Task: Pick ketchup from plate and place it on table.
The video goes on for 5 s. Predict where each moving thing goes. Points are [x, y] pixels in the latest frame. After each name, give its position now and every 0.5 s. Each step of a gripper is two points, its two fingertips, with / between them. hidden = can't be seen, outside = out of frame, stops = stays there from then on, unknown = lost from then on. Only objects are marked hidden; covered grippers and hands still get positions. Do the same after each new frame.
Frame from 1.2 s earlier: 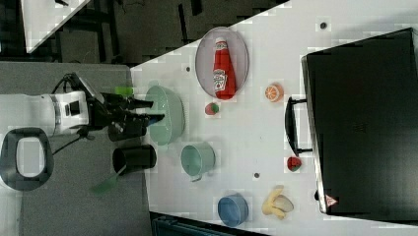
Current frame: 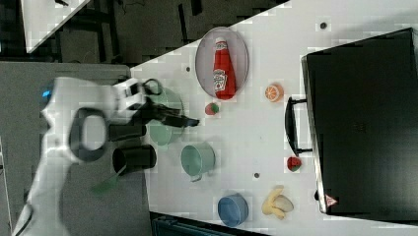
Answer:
red ketchup bottle: [223, 72] [223, 72] [223, 72] [223, 72] [221, 69] [213, 66] [200, 65] [188, 63] [187, 72] [201, 91] [223, 111]
robot gripper: [199, 122]/[183, 115] [218, 112]/[212, 109] [221, 95]/[214, 93] [234, 83]/[222, 82] [239, 81]/[228, 80] [234, 80]/[224, 80] [220, 80]/[211, 80] [207, 80]/[198, 80] [206, 91]/[197, 91] [218, 115]/[210, 113] [238, 135]/[230, 134]

